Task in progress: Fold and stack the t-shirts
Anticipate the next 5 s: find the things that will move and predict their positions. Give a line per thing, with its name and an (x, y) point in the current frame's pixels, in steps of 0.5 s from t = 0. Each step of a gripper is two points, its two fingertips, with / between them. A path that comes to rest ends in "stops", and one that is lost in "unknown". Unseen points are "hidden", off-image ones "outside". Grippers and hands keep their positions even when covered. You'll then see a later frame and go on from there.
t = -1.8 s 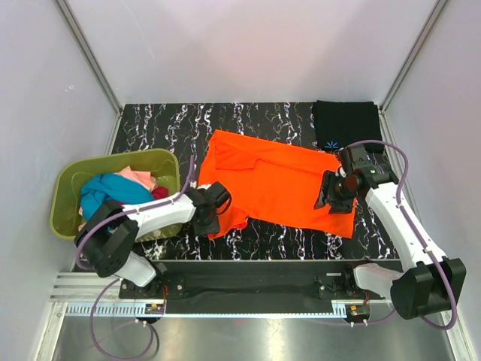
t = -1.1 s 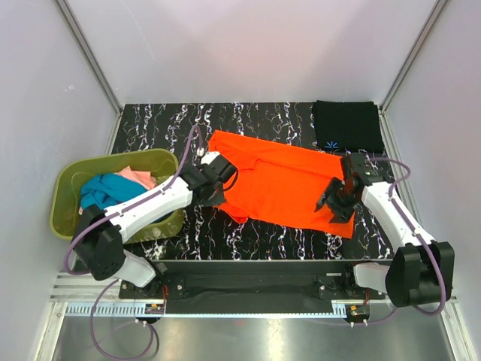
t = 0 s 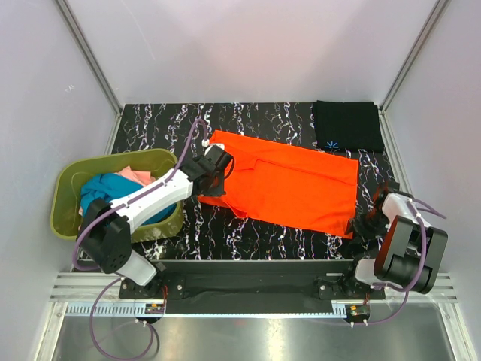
orange t-shirt: (277, 183) (279, 183) (280, 181) (280, 175) (281, 172) (281, 170) stops
robot's left gripper: (217, 192)/(217, 192) (215, 189)/(215, 189) (213, 183)/(213, 183) (222, 161)/(222, 161) (224, 144)/(224, 144) (228, 139)/(228, 139) (233, 138)/(233, 138) (209, 139)/(229, 138) (211, 159)/(218, 159) (211, 166)/(212, 166) (207, 172)/(207, 172)
robot's right gripper: (347, 234)/(351, 243) (351, 237)/(351, 237) (351, 233)/(351, 233) (356, 209)/(356, 209) (357, 196)/(357, 196) (356, 189)/(356, 189) (357, 184)/(357, 184) (362, 171)/(370, 177) (334, 188)/(341, 192) (337, 192)/(337, 192) (343, 193)/(344, 193)

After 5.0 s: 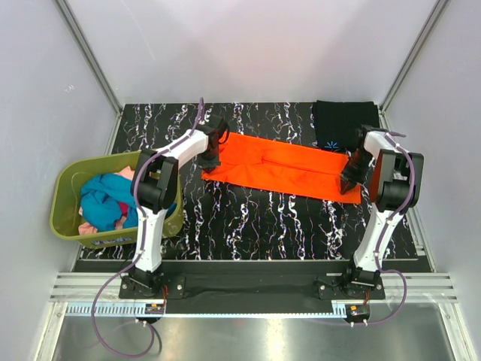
orange t-shirt: (282, 168) (282, 172) (283, 174) (283, 174) (285, 176) (278, 177) (267, 178) (265, 181) (262, 186) (266, 187) (267, 187)
robot's left gripper: (207, 172)/(207, 172) (204, 173)/(208, 173) (232, 159)/(240, 158) (256, 165)/(260, 164) (264, 166)/(268, 165) (259, 167)/(267, 165) (245, 163)/(256, 162) (243, 167)/(256, 166) (238, 168)/(254, 165) (221, 174)/(243, 170) (225, 173)/(247, 163)
robot's right gripper: (343, 193)/(344, 193) (344, 200)/(346, 201) (353, 179)/(358, 184) (351, 187)/(354, 191) (352, 183)/(359, 189) (340, 178)/(350, 184) (328, 196)/(338, 203) (329, 196)/(337, 202) (320, 219)/(322, 221) (312, 178)/(333, 186) (283, 190)/(303, 182)

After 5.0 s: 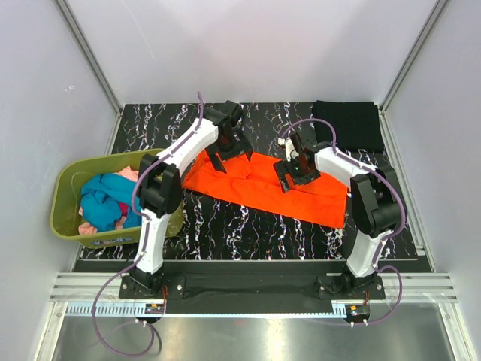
orange t-shirt: (267, 187) (266, 187) (266, 184) (271, 182) (256, 187) stops
robot's left gripper: (226, 172)/(248, 161) (226, 177)/(243, 162) (224, 180)/(239, 166) (238, 158)/(255, 145) (247, 143)/(261, 133) (244, 128)/(259, 116) (246, 148)/(272, 149) (215, 217)/(233, 213) (216, 241)/(233, 233) (223, 244)/(236, 235) (225, 248)/(237, 240)
robot's right gripper: (284, 191)/(304, 183) (285, 193)/(300, 180) (281, 189)/(297, 177) (274, 195)/(295, 191) (243, 204)/(265, 209) (256, 205)/(278, 204) (279, 196)/(302, 198) (285, 224)/(302, 231) (285, 246)/(293, 253) stops

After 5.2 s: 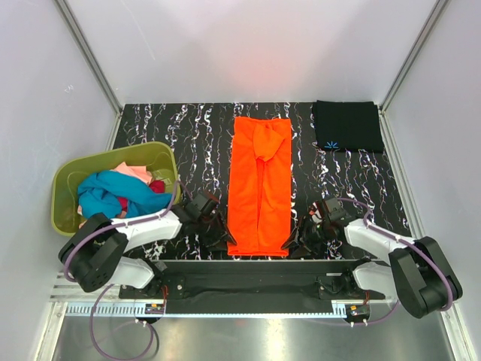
orange t-shirt: (259, 186) (260, 187) (261, 187) (261, 187) (261, 180) (261, 167) (261, 154) (261, 149) (262, 145) stops
robot's left gripper: (227, 248)/(235, 243) (230, 250)/(234, 247) (228, 252)/(238, 246) (231, 256)/(240, 250) (233, 255)/(233, 255) (232, 230)/(232, 230) (230, 182)/(230, 182) (239, 155)/(239, 155) (238, 146)/(238, 146) (239, 146)/(241, 144) (225, 140)/(238, 132)
robot's right gripper: (282, 248)/(291, 256) (282, 249)/(291, 256) (283, 248)/(292, 255) (282, 248)/(289, 254) (288, 252)/(288, 252) (281, 221)/(281, 221) (283, 186)/(283, 186) (284, 160)/(284, 160) (287, 155)/(287, 155) (287, 152)/(288, 152) (290, 137)/(300, 146)

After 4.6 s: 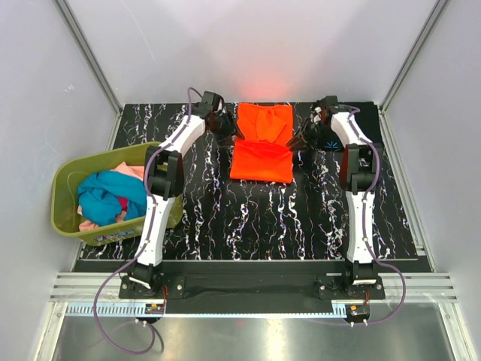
orange t-shirt: (263, 143) (263, 143) (263, 143) (265, 152) (267, 169) (268, 180) stops
robot's left gripper: (234, 143)/(243, 138) (225, 143)/(238, 136) (229, 169)/(240, 166) (227, 184)/(239, 181) (219, 226)/(233, 225) (251, 181)/(257, 181) (238, 181)/(242, 180) (232, 186)/(243, 183) (247, 201)/(250, 200) (239, 201)/(248, 199) (241, 219)/(245, 218)
robot's right gripper: (287, 146)/(291, 150) (291, 145)/(301, 153) (281, 170)/(284, 172) (283, 189)/(286, 191) (288, 215)/(294, 218) (287, 184)/(287, 184) (290, 183)/(290, 183) (293, 176)/(300, 180) (297, 185)/(297, 185) (298, 189)/(300, 190) (263, 215)/(263, 215)

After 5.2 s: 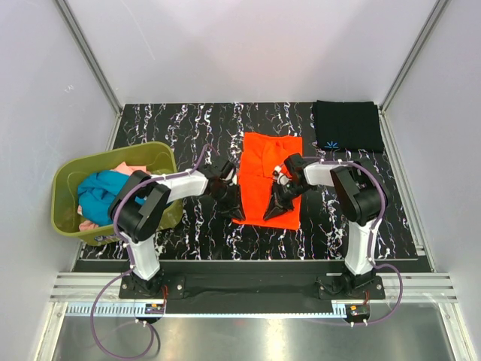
orange t-shirt: (269, 181) (273, 186) (277, 190) (273, 194) (264, 194) (259, 197) stops
robot's left gripper: (241, 219)/(245, 219) (239, 221)/(243, 220) (241, 224)/(245, 223) (237, 231)/(241, 230) (234, 236)/(240, 235) (219, 232)/(234, 230) (210, 243)/(225, 239) (221, 241)/(229, 237) (216, 242)/(225, 237) (218, 238)/(224, 234) (219, 238)/(222, 236)
robot's right gripper: (265, 219)/(265, 219) (265, 221)/(265, 221) (283, 232)/(283, 232) (296, 208)/(297, 209) (289, 189)/(291, 190) (292, 222)/(307, 229) (283, 235)/(296, 245) (284, 239)/(297, 248) (281, 240)/(293, 250) (281, 242)/(294, 252) (276, 240)/(285, 250)

